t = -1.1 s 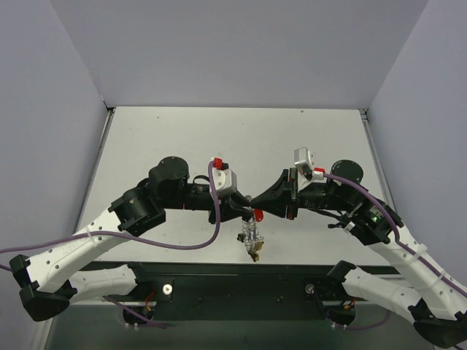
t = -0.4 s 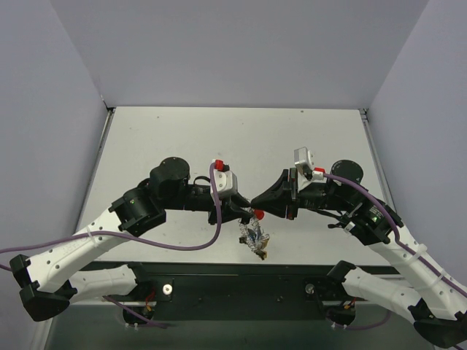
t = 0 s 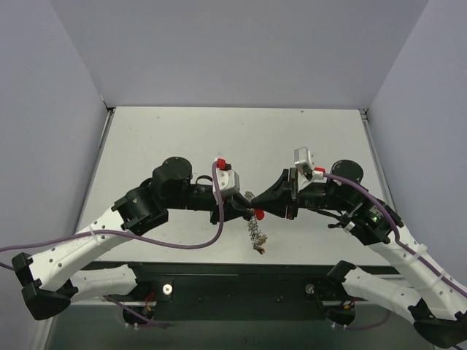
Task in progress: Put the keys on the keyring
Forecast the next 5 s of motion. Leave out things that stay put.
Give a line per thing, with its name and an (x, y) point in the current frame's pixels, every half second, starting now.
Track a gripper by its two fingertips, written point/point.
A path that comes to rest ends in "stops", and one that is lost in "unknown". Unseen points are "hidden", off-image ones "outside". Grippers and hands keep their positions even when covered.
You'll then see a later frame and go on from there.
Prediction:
metal keyring disc with keys: (253, 221) (252, 221) (252, 217) (250, 215) (247, 216) (245, 216) (242, 213) (259, 201) (261, 198) (247, 206) (241, 209)
key with red tag: (258, 212) (259, 211) (258, 209) (256, 207) (255, 207) (252, 208) (250, 205) (265, 193) (256, 193) (239, 208) hidden
robot's left gripper: (252, 206)/(253, 213) (254, 208)/(254, 208) (251, 204)/(251, 204) (249, 202)/(249, 202) (247, 200)/(247, 200) (243, 201)/(243, 201) (240, 197)/(240, 197) (261, 185)/(261, 185) (256, 193)/(256, 193) (231, 200)/(234, 202) (217, 196)/(237, 207)
robot's right gripper: (250, 201)/(250, 201) (251, 200)/(251, 200) (253, 196)/(253, 196) (254, 194)/(254, 194) (253, 192)/(253, 192) (251, 194)/(251, 194) (254, 204)/(261, 185) (259, 207)/(272, 183) (263, 213)/(277, 191) (260, 222)/(273, 202) (259, 222)/(272, 202)

